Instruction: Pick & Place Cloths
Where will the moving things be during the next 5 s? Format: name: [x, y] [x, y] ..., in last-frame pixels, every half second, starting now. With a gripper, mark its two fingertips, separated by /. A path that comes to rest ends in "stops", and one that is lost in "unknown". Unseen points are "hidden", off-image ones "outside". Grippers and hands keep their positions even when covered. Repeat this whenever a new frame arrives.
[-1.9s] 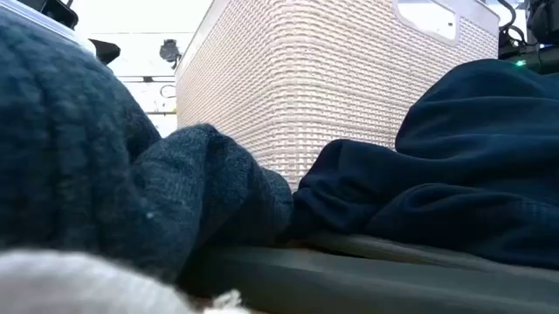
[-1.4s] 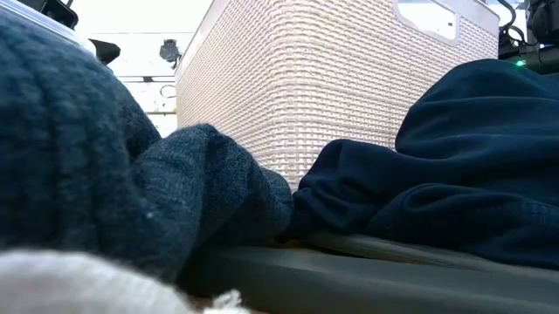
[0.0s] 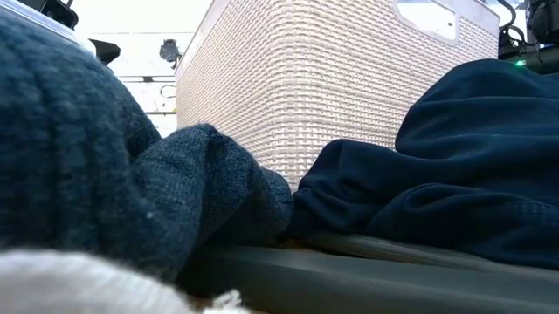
robot's left gripper: [122, 52]/[120, 51] [122, 52]/[120, 51] [122, 52]/[120, 51] [126, 50]/[124, 48] [137, 58]/[136, 57] [139, 60]/[138, 59] [138, 47]/[137, 45] [138, 46]/[137, 45] [136, 30]/[135, 28] [132, 17]/[131, 16] [133, 18]/[132, 17]
robot's right gripper: [414, 91]/[416, 96] [414, 91]/[416, 96] [414, 91]/[416, 95] [414, 82]/[416, 89] [418, 66]/[420, 74] [417, 50]/[417, 57] [408, 39]/[409, 44] [412, 70]/[417, 75] [455, 110]/[465, 114] [465, 113]/[473, 121] [460, 130]/[473, 135]

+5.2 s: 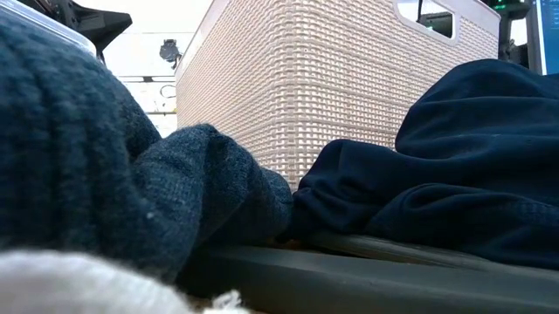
robot's left gripper: [133, 18]/[132, 17] [133, 18]/[132, 17] [132, 14]/[131, 12] [128, 5]/[127, 4] outside outside outside outside outside outside outside
robot's right gripper: [459, 141]/[473, 144] [473, 167]/[490, 167] [481, 166]/[482, 166] [454, 94]/[454, 94] outside outside outside outside outside outside outside

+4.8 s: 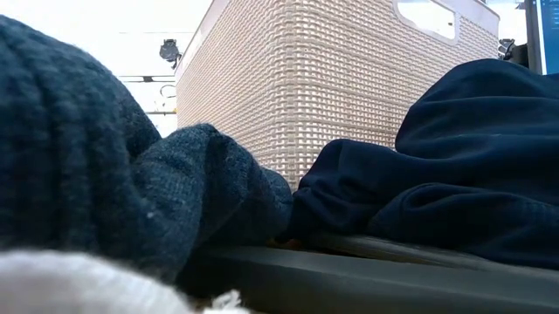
maroon cloth: hidden hidden hidden hidden hidden hidden hidden [192, 17] [171, 56] [163, 92] [167, 116]
robot's left gripper: outside outside outside outside outside outside outside outside [184, 36]/[184, 36] [171, 64]/[171, 64] [183, 99]/[183, 99]

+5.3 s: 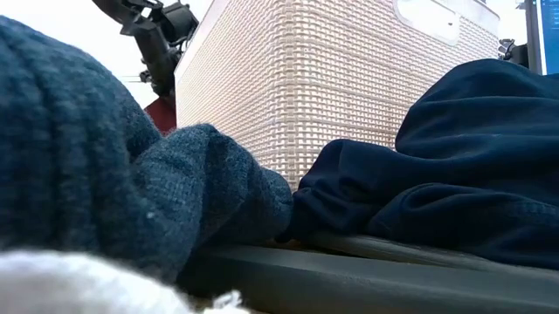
maroon cloth: [169, 129] [171, 142] hidden hidden hidden hidden hidden hidden hidden hidden hidden
robot's left gripper: [180, 111]/[180, 111] [176, 133]/[176, 133] [176, 149]/[176, 149] [182, 150]/[185, 149] [179, 127]/[183, 126] [176, 76]/[180, 73] [174, 55]/[178, 51] [179, 51]/[182, 46] [192, 14]/[191, 5] outside outside
robot's right gripper: outside outside outside outside outside outside [339, 13]/[340, 19] [375, 6]/[374, 8] outside outside outside

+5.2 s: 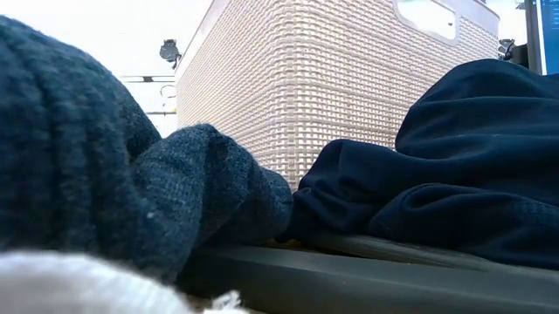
dark blue-grey knit sock: [109, 166] [109, 166] [109, 166] [109, 166] [109, 166] [109, 166] [109, 166] [110, 178] [116, 204] [129, 187] [156, 113]
white frayed cloth: [83, 293] [83, 293] [83, 293] [83, 293] [83, 293] [83, 293] [83, 293] [80, 301] [112, 186] [122, 214] hidden
robot's left gripper: outside outside outside outside [21, 45]/outside [31, 42]/outside [39, 90]/outside [128, 120]/[42, 30] [68, 275]/outside [41, 292]/[32, 296] outside
robot's right gripper: outside outside outside [416, 9]/[416, 9] outside stops

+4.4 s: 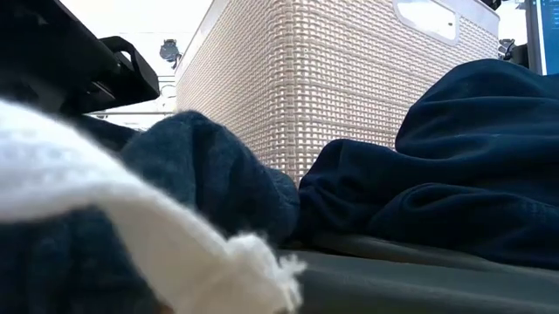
dark blue-grey knit sock: [124, 202] [151, 128] hidden hidden hidden hidden [117, 5] [137, 31] [162, 63] [153, 98] [143, 120]
robot's left gripper: [46, 299]/outside [90, 17]/[88, 14] outside outside outside outside outside outside [185, 27]/[185, 27] [176, 77]/[176, 77] [166, 91]/[167, 91]

